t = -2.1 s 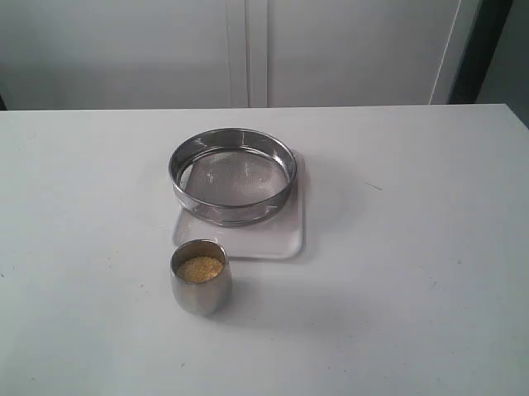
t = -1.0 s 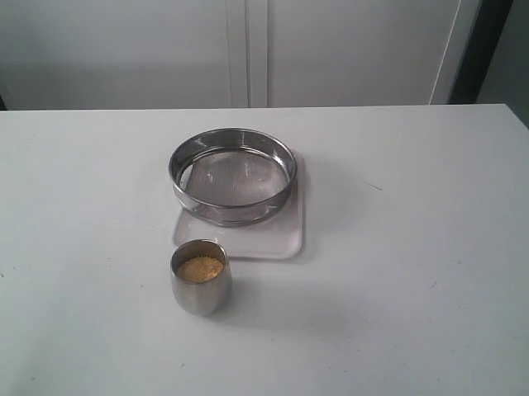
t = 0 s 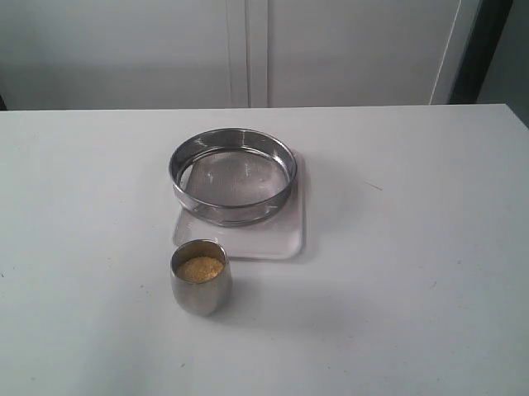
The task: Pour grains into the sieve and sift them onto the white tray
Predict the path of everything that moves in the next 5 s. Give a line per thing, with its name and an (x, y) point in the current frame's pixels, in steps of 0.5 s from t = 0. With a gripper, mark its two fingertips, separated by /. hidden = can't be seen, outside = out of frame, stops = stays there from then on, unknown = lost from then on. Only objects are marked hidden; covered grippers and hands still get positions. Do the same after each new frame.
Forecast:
robot's left gripper: outside (14, 141)/(17, 142) (108, 190)/(111, 192) (167, 215)/(170, 217) (172, 182)/(225, 220) (192, 203)/(241, 249) (192, 225)/(238, 268) (185, 234)/(233, 271) (186, 242)/(234, 275) (187, 238)/(236, 270) (197, 229)/(245, 259)

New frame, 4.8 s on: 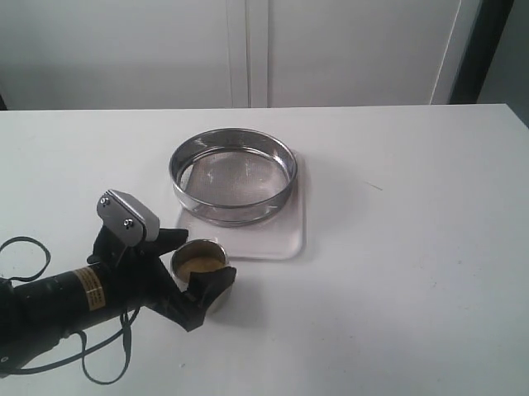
small steel cup: (201, 277) (199, 275) (198, 274) (198, 273) (197, 271) (197, 271) (194, 270) (187, 253) (166, 231) (168, 183) (170, 135)
robot's left gripper: (193, 239)/(240, 270) (195, 234)/(243, 264) (194, 247)/(241, 274) (194, 254)/(240, 280) (196, 256)/(237, 281) (196, 257)/(238, 282) (192, 258)/(234, 284) (188, 235)/(232, 264) (154, 223)/(202, 253) (126, 151)/(180, 185) (154, 107)/(202, 145)

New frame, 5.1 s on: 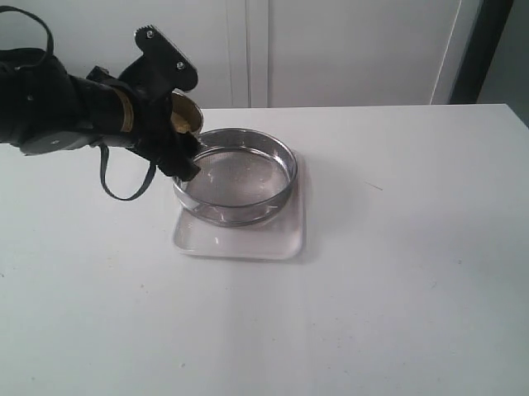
small steel cup: (170, 125) (178, 124) (182, 145) (180, 148) (177, 147) (177, 146) (182, 143) (184, 138) (187, 133) (192, 125) (193, 118)
robot's left gripper: (160, 107)/(207, 144) (168, 104)/(211, 141) (169, 128)/(207, 167) (173, 131)/(196, 178) (173, 124)/(188, 174) (178, 120)/(189, 172) (188, 118)/(193, 171) (191, 104)/(194, 158) (198, 98)/(193, 151) (206, 84)/(196, 137) (211, 74)/(195, 127)

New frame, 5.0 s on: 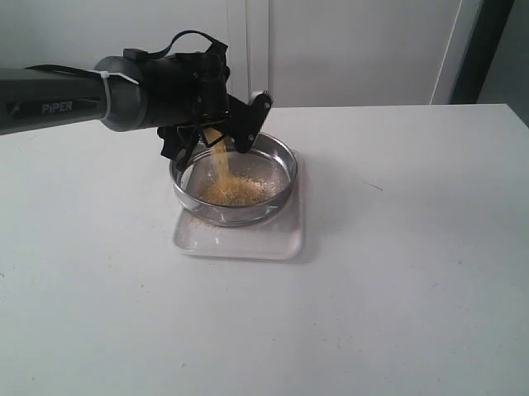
small steel cup: (193, 118) (200, 116) (202, 116) (204, 116) (208, 115) (206, 113) (210, 112) (214, 112) (219, 112) (222, 117) (223, 127)
robot's left gripper: (211, 74)/(195, 127) (226, 78)/(197, 125) (231, 78)/(201, 124) (235, 77)/(205, 123) (243, 76)/(213, 122) (243, 77)/(211, 122) (242, 84)/(199, 117) (247, 88)/(198, 112) (243, 98)/(191, 115) (252, 104)/(199, 118) (243, 97)/(211, 142)

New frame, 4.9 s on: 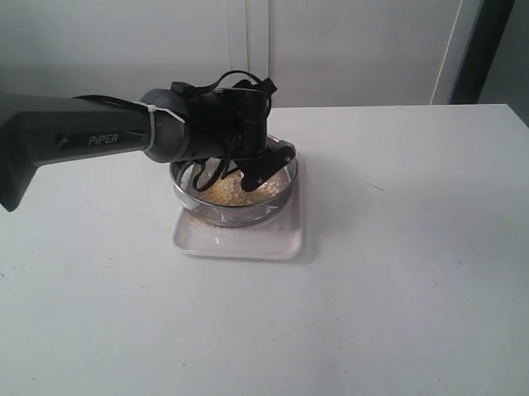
small steel cup: (222, 125) (223, 132) (225, 132) (212, 111) (188, 90) (157, 71) (126, 51) (63, 48) (62, 68) (55, 65) (40, 83)
robot's left gripper: (246, 100)/(208, 139) (238, 95)/(216, 145) (243, 95)/(221, 145) (211, 89)/(221, 144) (174, 62)/(221, 98) (167, 43)/(225, 69) (105, 37)/(170, 54) (39, 30)/(114, 48) (47, 61)/(117, 95) (47, 46)/(116, 79) (15, 66)/(83, 73)

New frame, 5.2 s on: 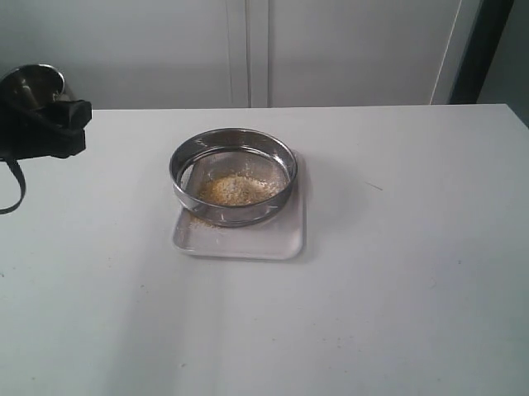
small steel cup: (40, 103) (60, 144) (80, 184) (95, 213) (103, 222) (110, 231) stops
robot's left gripper: (28, 94)/(93, 99) (51, 141)/(111, 148) (66, 187)/(122, 192) (95, 208)/(145, 216) (104, 221)/(152, 229) (104, 222)/(153, 230) (100, 229)/(158, 239) (89, 236)/(149, 243) (36, 259)/(104, 263) outside outside

